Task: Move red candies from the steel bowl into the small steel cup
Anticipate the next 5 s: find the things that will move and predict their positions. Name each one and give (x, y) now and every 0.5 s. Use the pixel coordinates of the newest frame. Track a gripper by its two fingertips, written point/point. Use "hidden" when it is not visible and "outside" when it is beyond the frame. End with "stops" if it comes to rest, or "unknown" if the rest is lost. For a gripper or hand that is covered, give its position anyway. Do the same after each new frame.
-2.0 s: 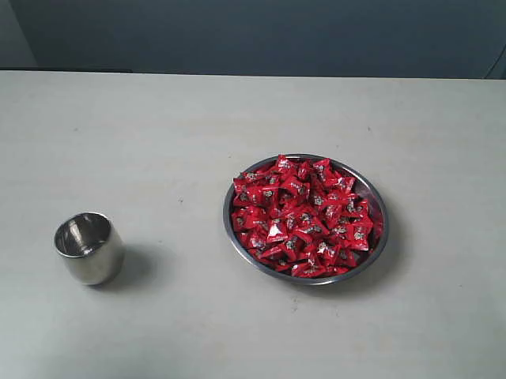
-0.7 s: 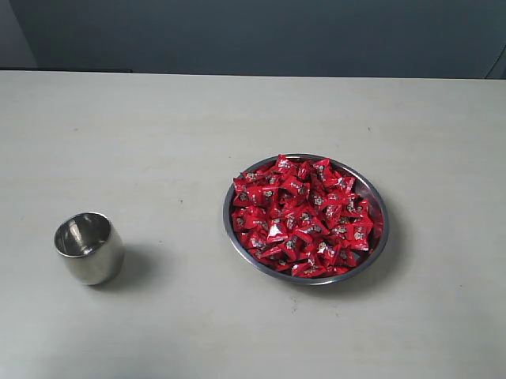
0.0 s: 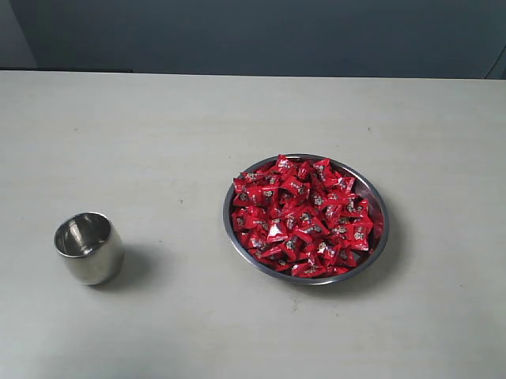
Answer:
robot's right gripper: outside outside outside outside outside outside outside (503, 146)/(503, 146) (468, 139)/(468, 139) (424, 147)/(424, 147) (395, 176)/(422, 169)

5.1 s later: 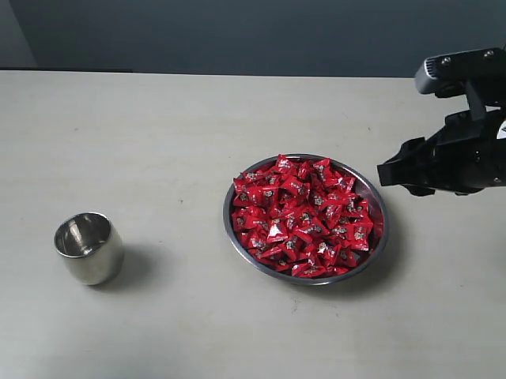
robot's right gripper: (386, 172)/(422, 163) (329, 197)/(362, 192) (299, 225)/(328, 217) (296, 227)/(324, 219) (294, 233)/(322, 223) (303, 245)/(331, 233) (302, 241)/(329, 228) (311, 244)/(338, 230) (311, 239)/(337, 225) (312, 249)/(338, 235) (319, 246)/(331, 240)

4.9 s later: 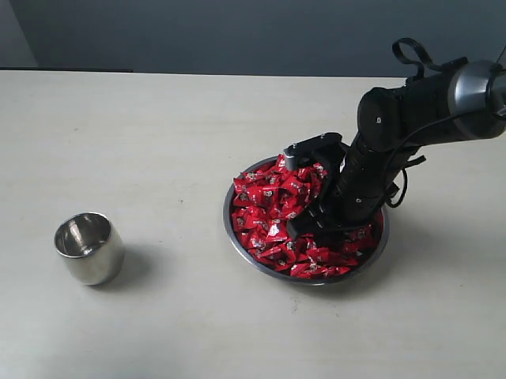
robot's right gripper: (319, 246)/(332, 240) (317, 203)/(330, 197) (333, 177)/(349, 172) (308, 195)/(323, 189) (220, 156)/(235, 149) (127, 188)/(142, 178) (73, 221)/(89, 209) (59, 245)/(75, 232) (37, 249)/(72, 220) (45, 246)/(73, 220) (141, 135)/(167, 115)

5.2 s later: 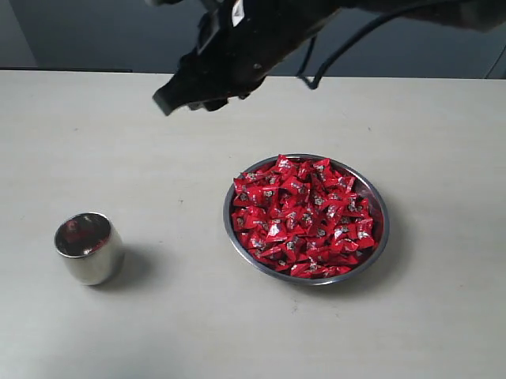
robot's right gripper: (185, 105)/(212, 88) (287, 58)/(311, 49) (382, 168)/(406, 165) (378, 195)/(401, 193) (366, 214)/(387, 215) (339, 197)/(359, 198) (333, 198)/(357, 198) (327, 201)/(359, 202) (320, 217)/(350, 217) (318, 210)/(348, 211) (319, 217)/(346, 218)

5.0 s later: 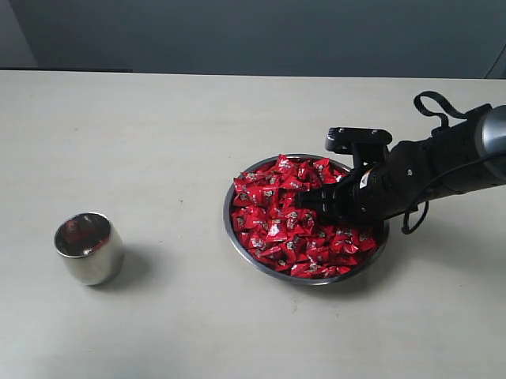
robot's right gripper: (319, 217)/(346, 218) (323, 220)/(342, 220) (321, 203)/(337, 203) (322, 206)/(339, 206) (318, 213)/(343, 212) (319, 216)/(344, 215) (319, 213)/(344, 213) (308, 217)/(334, 216) (316, 224)/(327, 223) (316, 222)/(327, 222) (316, 187)/(327, 186)

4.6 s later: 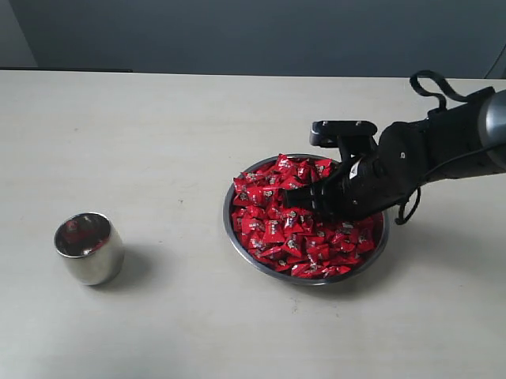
red wrapped candy: hidden hidden (357, 178) (272, 160) (170, 156) (102, 183) (84, 192) (81, 194) (80, 196) (78, 200) (76, 203)
robot's right gripper: (315, 216)/(327, 215) (318, 184)/(329, 183) (354, 194)/(366, 193) (266, 181)/(276, 179) (150, 168)/(161, 165) (82, 208)/(95, 203) (67, 213)/(79, 208) (64, 216)/(76, 211) (60, 224)/(73, 218) (62, 233)/(74, 228) (49, 222)/(73, 212)

